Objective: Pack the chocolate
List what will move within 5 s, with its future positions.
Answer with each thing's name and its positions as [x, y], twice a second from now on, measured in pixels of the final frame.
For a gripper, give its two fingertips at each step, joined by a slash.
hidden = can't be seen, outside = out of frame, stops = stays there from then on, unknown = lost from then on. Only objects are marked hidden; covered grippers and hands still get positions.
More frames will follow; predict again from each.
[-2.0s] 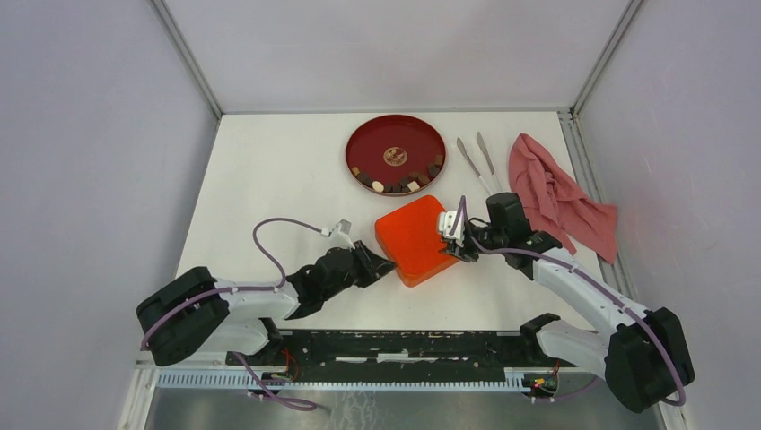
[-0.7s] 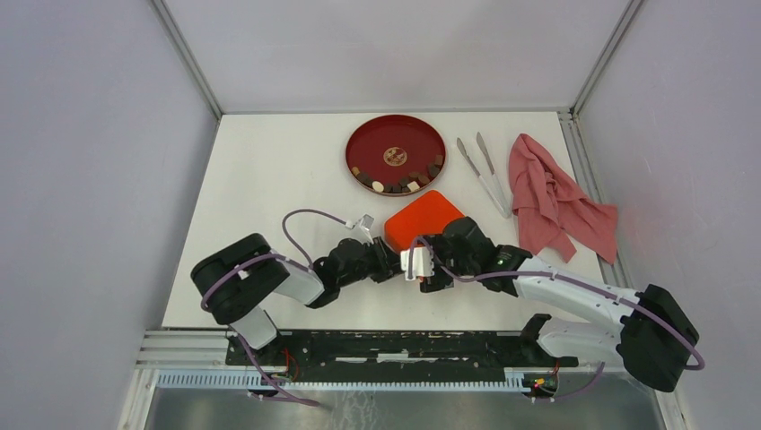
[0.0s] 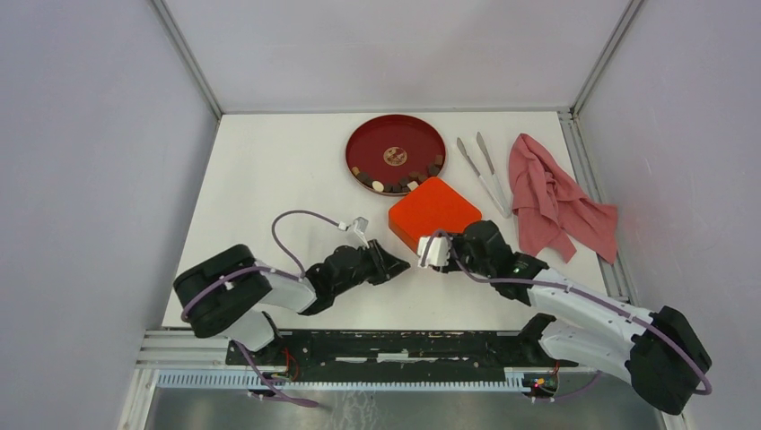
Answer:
orange square box: [434, 221] [434, 221] [434, 221] [439, 222] [455, 227] [429, 225] stops
robot's left gripper: [406, 264]/[409, 263] [380, 207]/[403, 203] [383, 201]/[401, 196] [393, 220]/[404, 217] [429, 254]/[440, 253] [416, 236]/[427, 241] [420, 205]/[430, 224] [379, 157]/[399, 160] [385, 200]/[398, 199] [374, 209]/[383, 207] [377, 219]/[387, 218]
robot's right gripper: [443, 252]/[445, 238] [467, 232]/[477, 214] [460, 216]/[468, 207] [477, 219]/[483, 209] [500, 238]/[504, 234] [463, 223]/[466, 215] [472, 232]/[476, 218] [455, 274]/[450, 254] [439, 283]/[432, 270] [439, 274]/[434, 261] [442, 270]/[437, 258]

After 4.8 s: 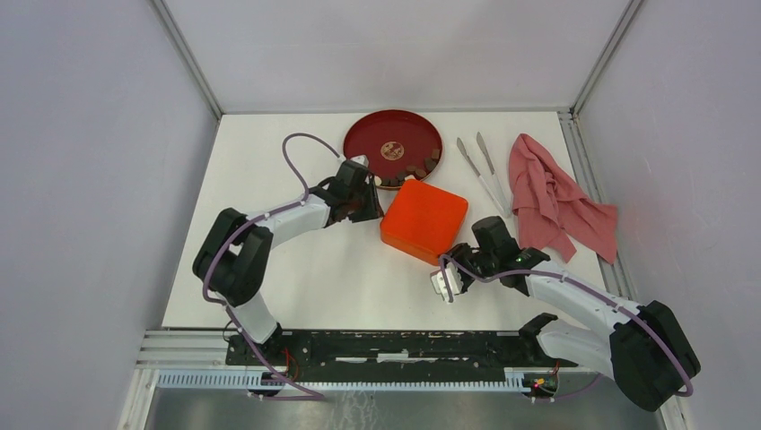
orange square box: [423, 222] [430, 221] [442, 218] [446, 216] [446, 216] [446, 216] [446, 216] [444, 252] [445, 258] stops
dark red plate with chocolates: [392, 150] [392, 150] [392, 150] [392, 150] [392, 150] [392, 150] [392, 150] [400, 179] stops
robot's left gripper: [374, 216]/[383, 214] [379, 220]/[390, 219] [395, 227]/[405, 226] [395, 230]/[406, 230] [404, 182]/[422, 182] [425, 161]/[437, 161] [423, 181]/[429, 181] [411, 219]/[419, 219] [407, 186]/[420, 188] [433, 247]/[451, 279] [440, 251]/[461, 276]
robot's right gripper: [441, 271]/[436, 259] [452, 272]/[447, 259] [461, 256]/[459, 237] [460, 247]/[459, 228] [457, 242]/[456, 227] [486, 227]/[489, 216] [485, 237]/[485, 235] [475, 238]/[477, 233] [476, 239]/[479, 231] [484, 236]/[488, 228] [489, 233]/[493, 226]

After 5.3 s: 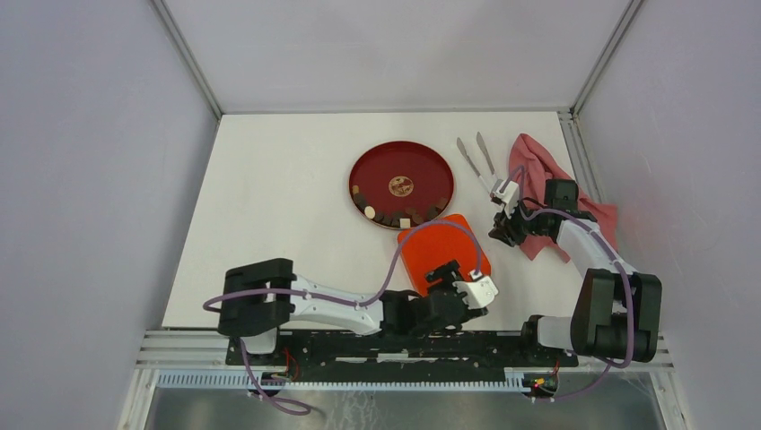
orange square box: [445, 259] [445, 259] [441, 254] [441, 254] [441, 254] [440, 253] [439, 241] stops
dark red plate with chocolates: [401, 184] [401, 184] [401, 184] [401, 184] [401, 184] [400, 183] [391, 176] stops
robot's left gripper: [453, 267]/[470, 293] [460, 272]/[469, 286] [462, 274]/[465, 277] [462, 270]/[468, 279] [400, 201]/[404, 202] [401, 222]/[402, 222] [389, 227]/[390, 227] [387, 213]/[406, 216] [393, 209]/[411, 210] [383, 203]/[404, 206] [368, 185]/[392, 192]
robot's right gripper: [489, 233]/[493, 226] [489, 234]/[493, 226] [487, 234]/[491, 226] [490, 230]/[494, 222] [490, 250]/[492, 242] [474, 279]/[473, 278] [472, 258]/[472, 253] [477, 247]/[479, 239] [477, 254]/[484, 245] [482, 244]/[489, 233] [503, 214]/[519, 195]

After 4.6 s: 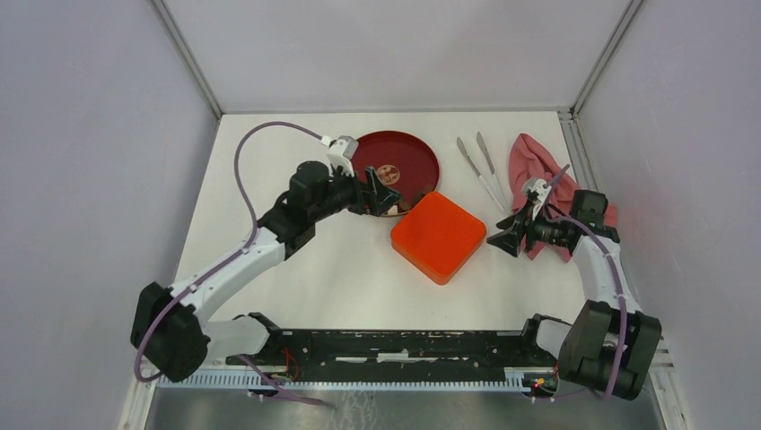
robot's left gripper: [378, 190]/[401, 196] [366, 187]/[390, 193] [397, 223]/[424, 232] [387, 199]/[414, 203] [392, 203]/[413, 204] [393, 207]/[414, 208] [396, 214]/[415, 214] [402, 224]/[415, 225] [398, 234]/[413, 236] [387, 227]/[393, 227] [394, 273]/[396, 273]
robot's right gripper: [487, 239]/[496, 224] [505, 208]/[521, 187] [484, 241]/[493, 230] [482, 239]/[490, 236] [475, 245]/[480, 247] [471, 243]/[475, 245] [470, 241]/[473, 246] [470, 242]/[472, 246] [472, 237]/[477, 239] [480, 229]/[489, 224] [474, 186]/[478, 180]

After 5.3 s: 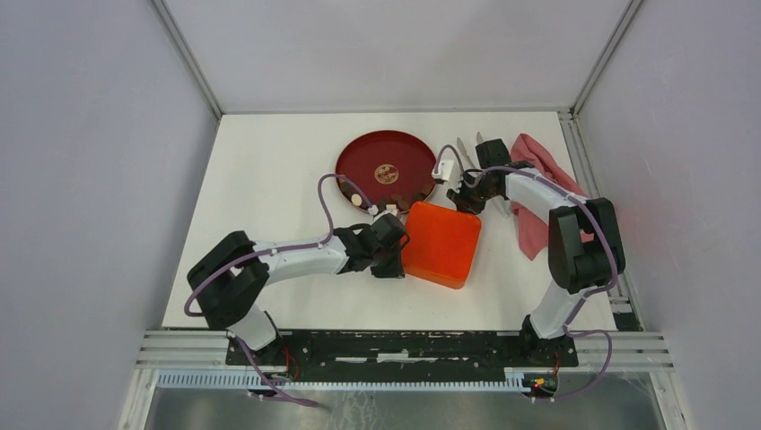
orange square box: [440, 245] [442, 248] [439, 257] stops
robot's left gripper: [402, 273]/[403, 273] [397, 267]/[398, 267] [371, 244]/[371, 244] [371, 250]/[371, 250] [392, 266]/[392, 266] [391, 250]/[391, 250] [393, 266]/[393, 266] [400, 238]/[400, 238] [415, 254]/[416, 254] [394, 213]/[420, 217] [342, 171]/[368, 176]
robot's right gripper: [459, 210]/[460, 205] [467, 229]/[468, 224] [469, 232]/[472, 227] [475, 233]/[478, 229] [470, 238]/[471, 235] [482, 238]/[485, 234] [470, 259]/[473, 255] [477, 235]/[478, 229] [468, 272]/[468, 268] [475, 217]/[488, 181] [491, 161]/[530, 134]

